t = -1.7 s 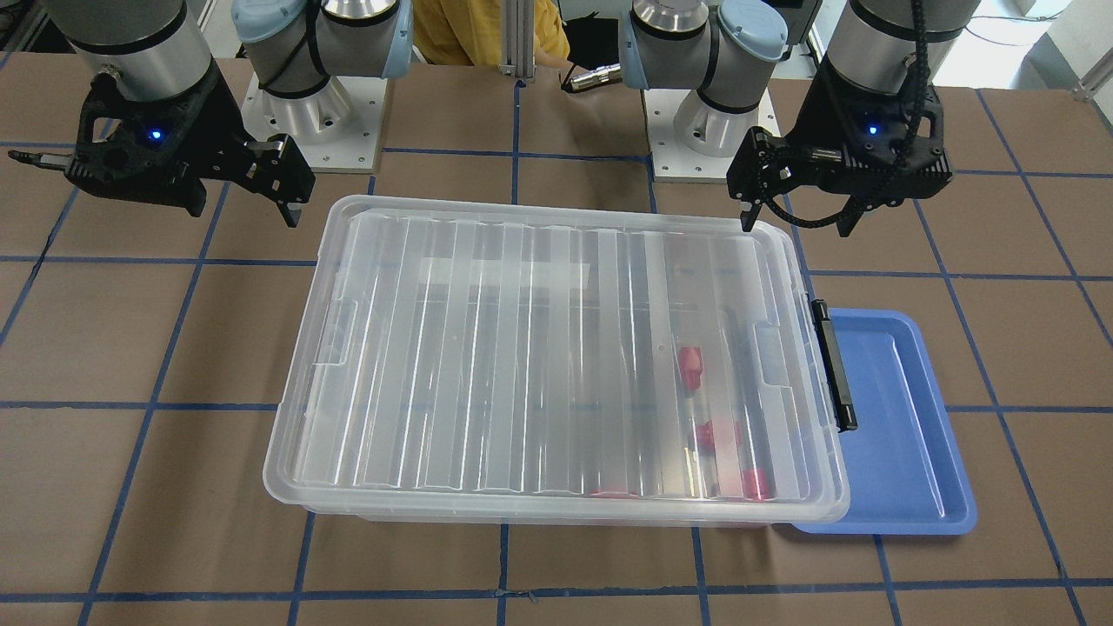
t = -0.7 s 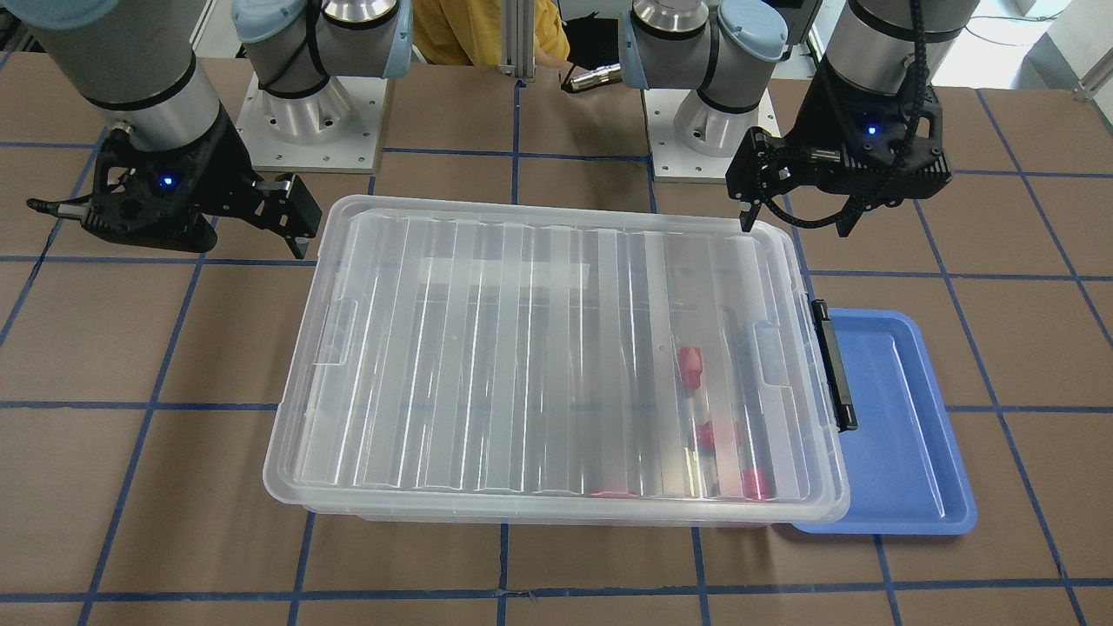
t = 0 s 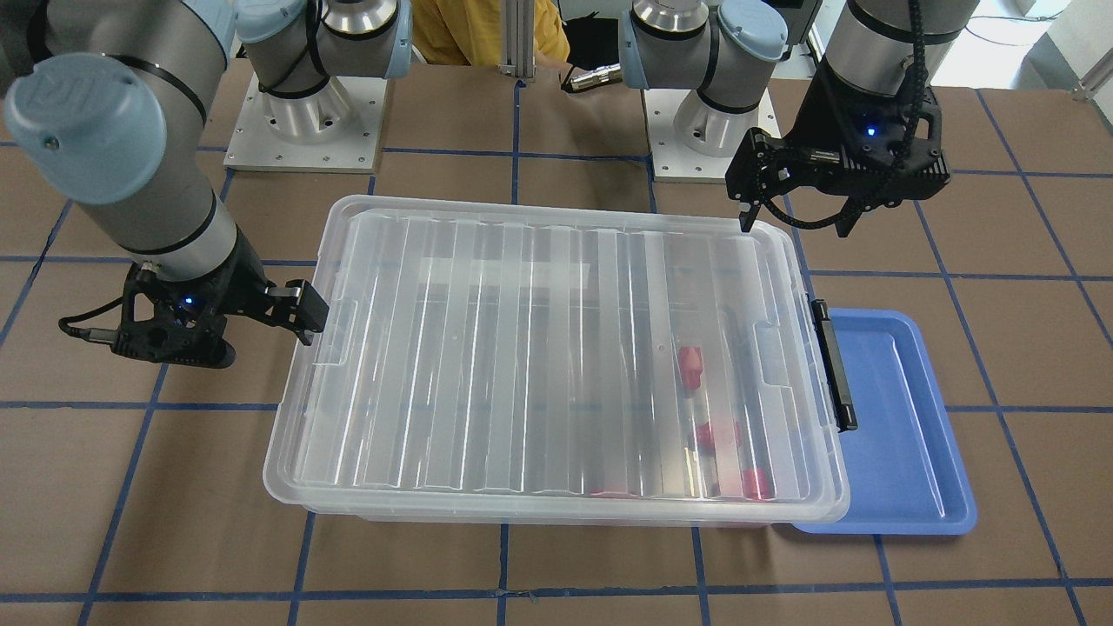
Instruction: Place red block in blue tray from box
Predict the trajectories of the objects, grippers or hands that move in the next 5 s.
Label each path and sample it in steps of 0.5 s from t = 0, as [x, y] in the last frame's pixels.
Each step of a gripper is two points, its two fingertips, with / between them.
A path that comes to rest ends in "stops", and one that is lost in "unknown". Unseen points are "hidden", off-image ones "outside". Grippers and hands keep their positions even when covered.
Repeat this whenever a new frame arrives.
clear plastic box lid: [556, 358] [556, 358] [543, 358] [501, 357] [460, 357] [425, 356] [409, 356] [393, 356] stops
robot's left gripper: [833, 231]/[746, 226] [833, 230]/[745, 226] [833, 231]/[746, 226] [833, 230]/[746, 226] [833, 230]/[746, 226] [832, 231]/[745, 226] [832, 231]/[745, 226] [831, 232]/[745, 227] [815, 250]/[732, 245] [755, 314]/[686, 311] [735, 338]/[672, 337]
robot's right gripper: [306, 335]/[225, 326] [319, 344]/[242, 335] [307, 347]/[232, 338] [277, 352]/[201, 342] [223, 354]/[147, 346] [181, 351]/[103, 347] [159, 350]/[81, 345] [148, 347]/[69, 340] [136, 302]/[51, 294] [151, 210]/[60, 200] [219, 206]/[130, 194]

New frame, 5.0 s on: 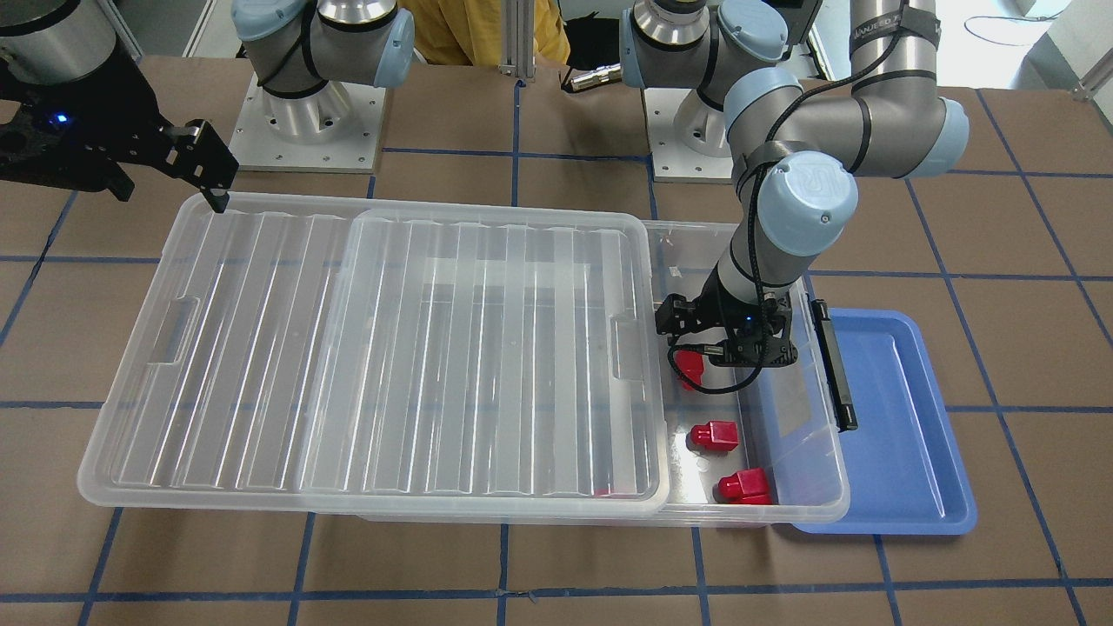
red block: [690, 365] [690, 365] [690, 365] [690, 366] [690, 367] [692, 369] [697, 370] [704, 370] [735, 362] [797, 364] [859, 372]
robot's left gripper: [735, 338]/[671, 338] [728, 346]/[667, 346] [728, 352]/[668, 351] [732, 355]/[673, 355] [725, 356]/[668, 356] [719, 358]/[667, 358] [708, 361]/[679, 361] [710, 363]/[688, 363] [737, 352]/[712, 351] [777, 351]/[750, 350] [886, 362]/[858, 360]

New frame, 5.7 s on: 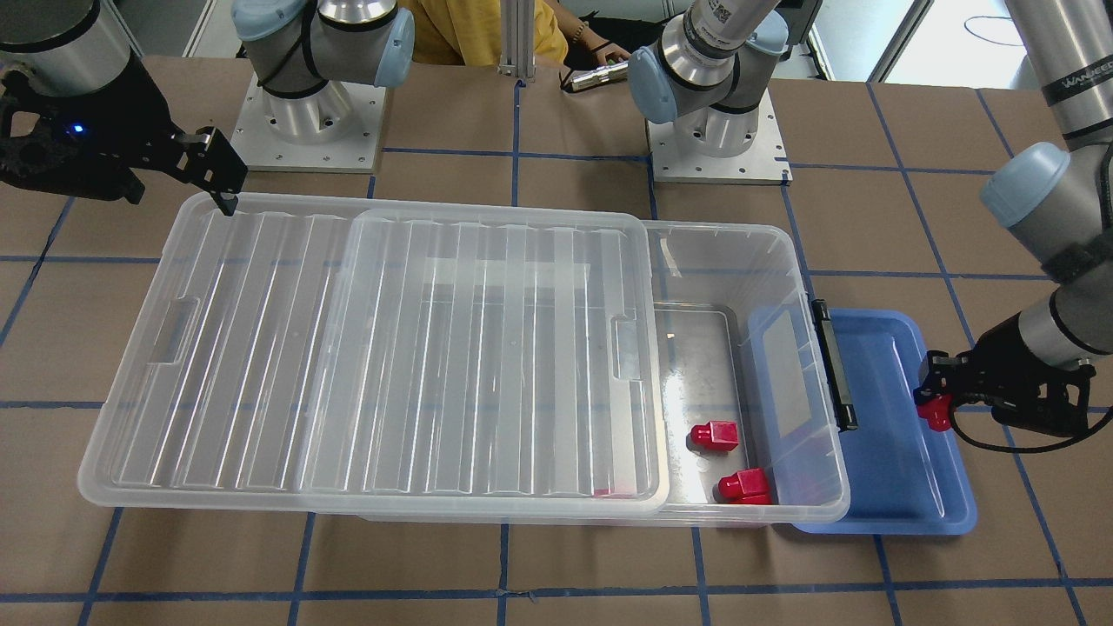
clear plastic box lid: [390, 356] [390, 356] [390, 356] [390, 356] [390, 356] [390, 356] [390, 356] [390, 356] [404, 356] [419, 356] [441, 357]
red block: [936, 412] [906, 411] [883, 412] [869, 416] stops
robot's left gripper: [937, 401]/[914, 396] [899, 401]/[878, 397] [897, 401]/[865, 395] [937, 396]/[879, 385] [939, 346]/[865, 334] [841, 256]/[755, 246] [784, 228]/[697, 216] [841, 220]/[755, 217] stops
robot's right gripper: [229, 209]/[142, 197] [229, 209]/[143, 197] [232, 209]/[146, 197] [235, 209]/[150, 197] [208, 212]/[119, 199] [142, 235]/[57, 221] [121, 278]/[40, 269] [137, 290]/[58, 283] [148, 293]/[72, 287] [164, 295]/[89, 290] [195, 299]/[120, 297]

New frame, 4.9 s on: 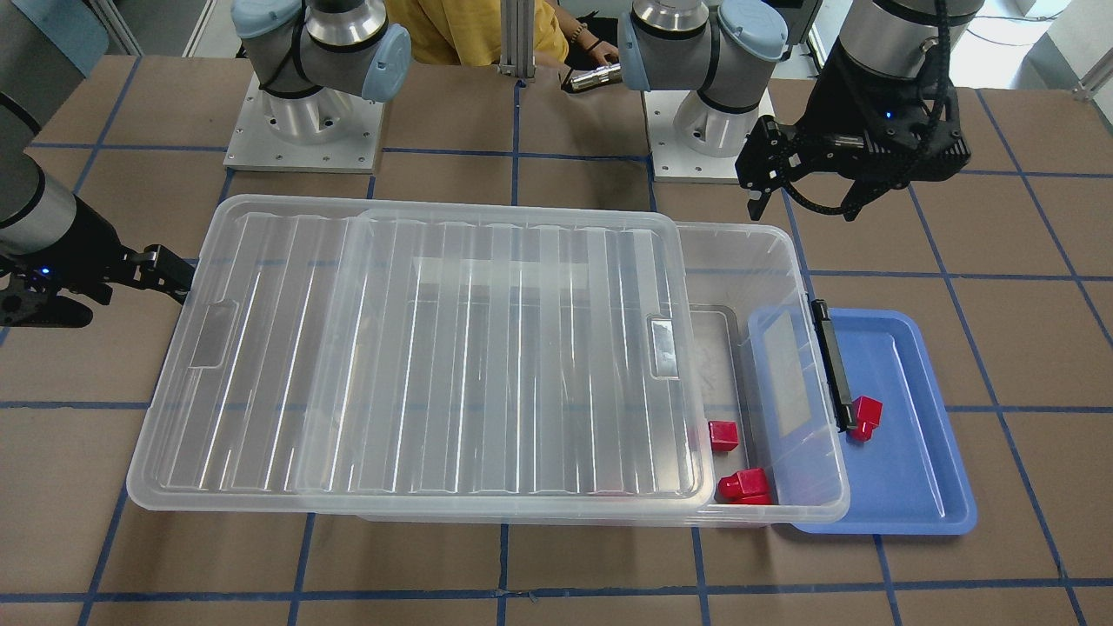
clear plastic box lid: [430, 356] [474, 358] [517, 360] [530, 359] [543, 359] [554, 358] stops
robot's right gripper: [185, 297]/[110, 295] [230, 305]/[157, 302] [266, 307]/[194, 303] [287, 306]/[215, 303] [295, 305]/[223, 303] [303, 305]/[232, 304] [304, 305]/[233, 304] [304, 305]/[231, 304] [277, 292]/[196, 290] [262, 220]/[175, 209] [300, 206]/[214, 195]

